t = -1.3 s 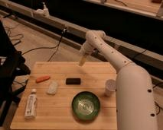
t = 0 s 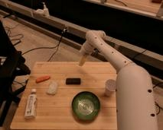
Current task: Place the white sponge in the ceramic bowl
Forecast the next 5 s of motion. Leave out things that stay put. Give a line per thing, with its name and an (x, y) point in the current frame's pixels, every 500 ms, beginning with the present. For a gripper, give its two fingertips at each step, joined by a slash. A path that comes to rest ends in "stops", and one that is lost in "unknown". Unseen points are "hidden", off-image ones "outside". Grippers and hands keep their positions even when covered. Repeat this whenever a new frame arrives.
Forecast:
white sponge: (52, 88) (52, 88) (52, 88) (52, 88) (52, 88) (52, 88) (52, 88) (52, 88) (52, 86) (54, 82) (60, 79)
robot's right gripper: (80, 67)/(80, 54) (80, 67)/(80, 54) (80, 67)/(80, 54) (72, 70)/(68, 57) (62, 79)/(54, 67) (61, 83)/(51, 72) (60, 86)/(50, 76) (56, 93)/(45, 84) (54, 92)/(48, 87) (54, 85)/(53, 84) (60, 81)/(60, 80)

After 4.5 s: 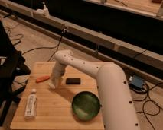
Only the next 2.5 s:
white sponge: (54, 82) (60, 79) (71, 87) (78, 100) (79, 101) (79, 102)
robot's right gripper: (54, 85)/(53, 84) (60, 81)/(60, 80) (70, 88)/(70, 87) (79, 102)/(77, 96) (82, 110)/(78, 94) (82, 110)/(78, 93)

